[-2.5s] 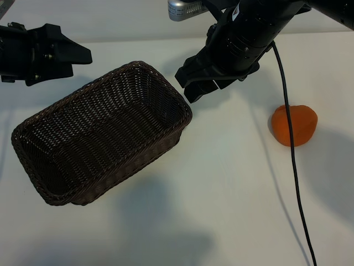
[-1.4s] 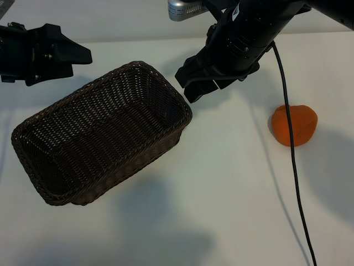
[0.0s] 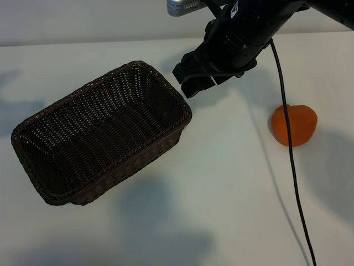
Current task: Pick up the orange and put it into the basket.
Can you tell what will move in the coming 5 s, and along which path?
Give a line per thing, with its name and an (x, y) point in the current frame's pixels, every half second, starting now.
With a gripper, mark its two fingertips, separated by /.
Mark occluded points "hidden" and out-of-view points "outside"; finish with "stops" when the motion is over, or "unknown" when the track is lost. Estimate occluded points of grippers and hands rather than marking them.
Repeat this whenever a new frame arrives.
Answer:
dark brown wicker basket: (102, 133) (105, 132) (109, 131) (116, 130) (122, 127) (125, 120) (119, 110) (116, 104) (136, 106) (157, 100) (157, 105)
robot's left gripper: outside (4, 153)/(30, 136) (33, 161)/(55, 144) (59, 169)/(75, 156) (65, 169)/(71, 165) (66, 155)/(71, 151) (55, 129)/(61, 126) (52, 120)/(58, 117) (74, 119)/(80, 117) (100, 111)/(106, 109) (100, 113)/(106, 111)
robot's right gripper: (187, 92)/(213, 81) (188, 95)/(214, 84) (189, 97)/(215, 86) (190, 97)/(215, 86) (190, 97)/(215, 86) (192, 101)/(217, 90) (194, 105)/(220, 94) (192, 106)/(217, 95) stops

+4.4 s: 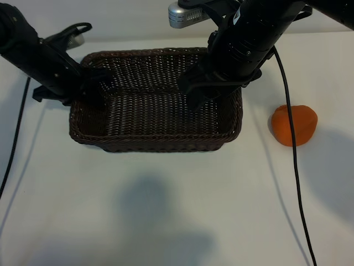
dark brown wicker basket: (157, 100) (157, 105) (158, 108) stops
robot's left gripper: (100, 109)/(105, 107) (100, 113)/(106, 111) (102, 119)/(108, 117) (103, 120)/(109, 119) (91, 116)/(115, 109) (70, 94)/(95, 89) (60, 75)/(87, 70) (68, 73)/(94, 66) (69, 72)/(94, 65) stops
robot's right gripper: (192, 106)/(217, 95) (192, 106)/(217, 95) (192, 107)/(218, 96) (192, 108)/(218, 96) (193, 108)/(218, 97) (193, 109)/(219, 98) (194, 110)/(219, 98) (191, 108)/(215, 97) (237, 85)/(262, 72) (279, 71)/(305, 62) (281, 102)/(307, 95)

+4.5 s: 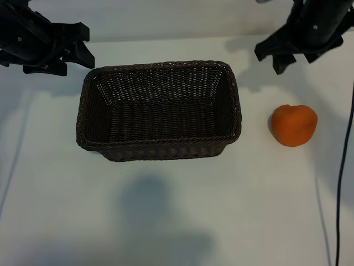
orange: (294, 125) (295, 125) (295, 126) (296, 125) (299, 122) (302, 111) (291, 92) (243, 91) (193, 107) (183, 119) (184, 121)
robot's right gripper: (278, 70)/(304, 61) (281, 101)/(307, 95) (284, 113)/(309, 108) (296, 116)/(303, 115) (301, 117)/(303, 117) (309, 93)/(312, 93) (300, 78)/(302, 78) (242, 76)/(244, 76) (189, 94)/(191, 93) (177, 116)/(179, 115) (178, 120)/(180, 119)

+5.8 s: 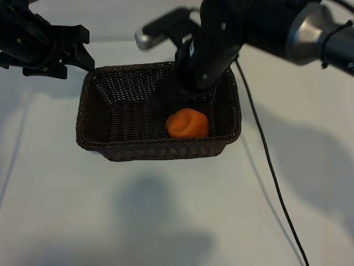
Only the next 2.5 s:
robot's right gripper: (167, 107)/(192, 92) (181, 79)/(207, 63) (230, 66)/(258, 54) (238, 64)/(265, 53) stops

